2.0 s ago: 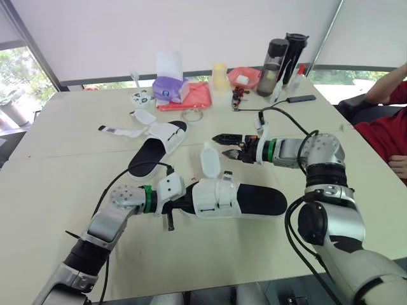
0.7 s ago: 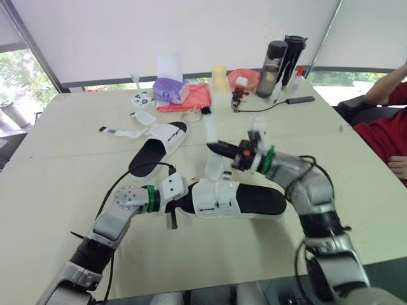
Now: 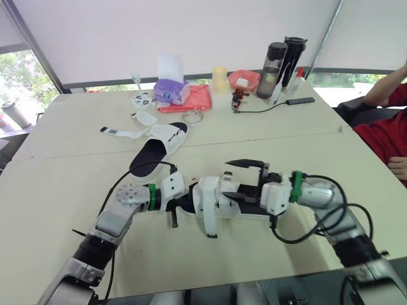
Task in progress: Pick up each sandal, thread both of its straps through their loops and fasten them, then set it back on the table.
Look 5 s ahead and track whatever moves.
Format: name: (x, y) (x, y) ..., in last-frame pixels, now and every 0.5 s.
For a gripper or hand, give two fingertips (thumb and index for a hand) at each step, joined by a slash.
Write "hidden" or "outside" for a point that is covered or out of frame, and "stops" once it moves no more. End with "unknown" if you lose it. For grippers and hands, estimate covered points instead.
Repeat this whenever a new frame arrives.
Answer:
right gripper: (225, 163)/(221, 193) (236, 218)/(240, 196) (217, 237)/(224, 223) (200, 232)/(208, 219) (197, 211)/(203, 204) (195, 189)/(198, 189) (196, 193)/(200, 193) (203, 182)/(207, 184) (202, 189)/(205, 189) (201, 190)/(204, 190) (201, 194)/(205, 193)
human hand: (389, 159)/(387, 165) (388, 159)/(386, 165) (388, 159)/(386, 165) (388, 160)/(386, 165) (389, 160)/(387, 166) (390, 161)/(388, 167) (389, 161)/(387, 167) (389, 161)/(387, 167) (399, 153)/(396, 159) outside outside

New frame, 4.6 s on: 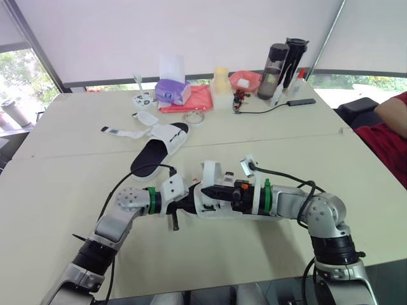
white and black sandal: (232, 199) (233, 199) (234, 200) (234, 200) (235, 200) (235, 200) (235, 200) (235, 200) (235, 200) (233, 197) (230, 191)
right gripper: (200, 190)/(204, 190) (202, 195)/(205, 194) (203, 200)/(206, 199) (204, 205)/(207, 203) (206, 213)/(211, 201) (212, 235)/(220, 209) (215, 246)/(223, 220) (203, 238)/(211, 215) (203, 229)/(208, 217) (208, 223)/(213, 216) (208, 224)/(221, 212)

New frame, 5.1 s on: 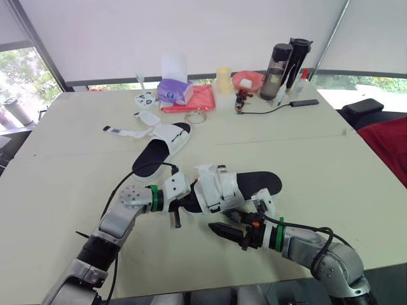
left gripper: (205, 197)/(205, 202) (205, 196)/(205, 201) (205, 196)/(205, 201) (205, 196)/(205, 201) (204, 190)/(204, 195) (202, 181)/(203, 185) (202, 180)/(204, 184) (203, 181)/(204, 186) stops
right gripper: (208, 224)/(222, 212) (209, 220)/(221, 208) (210, 216)/(219, 205) (210, 215)/(215, 209) (211, 225)/(213, 222) (212, 244)/(214, 240) (210, 236)/(213, 233) (209, 223)/(211, 219) (203, 208)/(206, 204) (196, 191)/(200, 189) (206, 207)/(214, 181)

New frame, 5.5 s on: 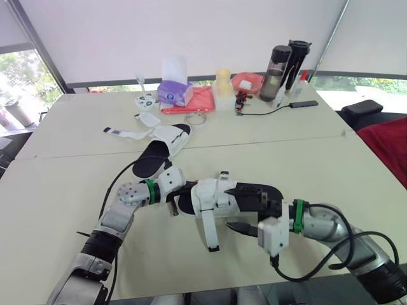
white and black sandal: (228, 198) (228, 198) (228, 198) (228, 198) (229, 188) (230, 190) (231, 195) stops
right gripper: (224, 191)/(225, 224) (217, 206)/(219, 228) (210, 220)/(212, 232) (203, 234)/(205, 236) (197, 183)/(200, 189) (197, 177)/(204, 176) (199, 183)/(210, 172) (192, 180)/(203, 169) (188, 177)/(197, 167) (191, 175)/(194, 172) (193, 175)/(195, 172)

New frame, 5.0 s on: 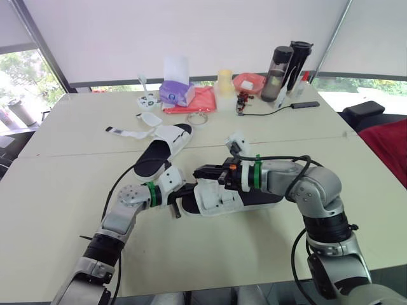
white and black sandal: (231, 196) (231, 196) (231, 196) (231, 196) (230, 196) (229, 195) (228, 195) (234, 175) (257, 158) (301, 164) (303, 166)
white and black sandal: (162, 151) (162, 151) (162, 151) (162, 151) (161, 151) (160, 149) (160, 148) (159, 147) (156, 148) (150, 149) (150, 149)
left gripper: (203, 186)/(204, 190) (203, 186)/(204, 190) (203, 186)/(204, 190) (203, 186)/(204, 190) (199, 186)/(200, 191) (185, 187)/(191, 203) (171, 184)/(181, 208) (173, 180)/(184, 203) (183, 175)/(195, 197) (195, 166)/(211, 187) (191, 167)/(207, 187)
right gripper: (193, 175)/(195, 172) (196, 171)/(198, 168) (201, 175)/(203, 172) (209, 177)/(212, 174) (232, 169)/(239, 164) (238, 185)/(244, 180) (222, 192)/(227, 194) (221, 166)/(225, 173) (249, 144)/(251, 150) (298, 144)/(300, 147) (303, 134)/(301, 147)

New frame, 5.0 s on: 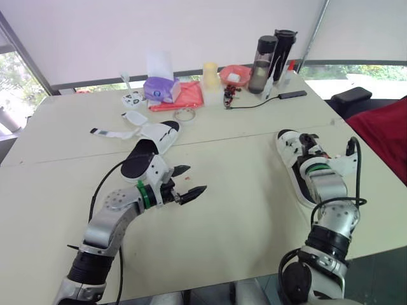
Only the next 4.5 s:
white and black sandal: (303, 166) (303, 166) (314, 170) (317, 170) (315, 169) (314, 169) (313, 169) (311, 168) stops
white and black sandal: (150, 149) (150, 149) (159, 148) (161, 148) (160, 148) (160, 145) (172, 152) (191, 189) (194, 196) (193, 193)
left gripper: (191, 167)/(207, 187) (168, 152)/(188, 167) (147, 131)/(165, 155) (152, 121)/(163, 143) (160, 119)/(165, 137) (165, 125)/(166, 134) (182, 138)/(180, 144) (201, 183)/(198, 186) (205, 190)/(202, 193) (206, 179)/(202, 190)
right gripper: (303, 134)/(301, 147) (264, 167)/(268, 181) (219, 176)/(233, 169) (216, 162)/(236, 145) (216, 160)/(237, 141) (214, 164)/(235, 145) (231, 167)/(253, 149) (245, 171)/(267, 153) (246, 172)/(268, 154) (242, 175)/(263, 158)

